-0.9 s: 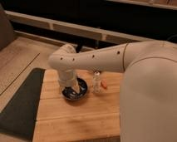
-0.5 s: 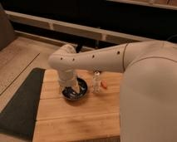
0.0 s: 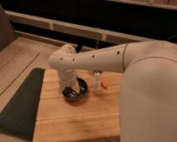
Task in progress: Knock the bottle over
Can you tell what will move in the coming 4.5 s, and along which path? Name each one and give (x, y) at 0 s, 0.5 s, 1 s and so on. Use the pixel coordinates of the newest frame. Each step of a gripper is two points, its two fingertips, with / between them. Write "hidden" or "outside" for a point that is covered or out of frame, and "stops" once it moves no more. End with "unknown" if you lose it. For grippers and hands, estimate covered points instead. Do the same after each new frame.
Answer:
robot's right gripper: (61, 95)/(78, 92) (61, 95)/(78, 92) (61, 95)/(78, 92) (59, 93)/(77, 92) (71, 90)/(87, 90) (76, 89)/(92, 88) (76, 91)/(92, 91) (79, 94)/(94, 93) (83, 93)/(98, 91) (82, 86)/(96, 82)

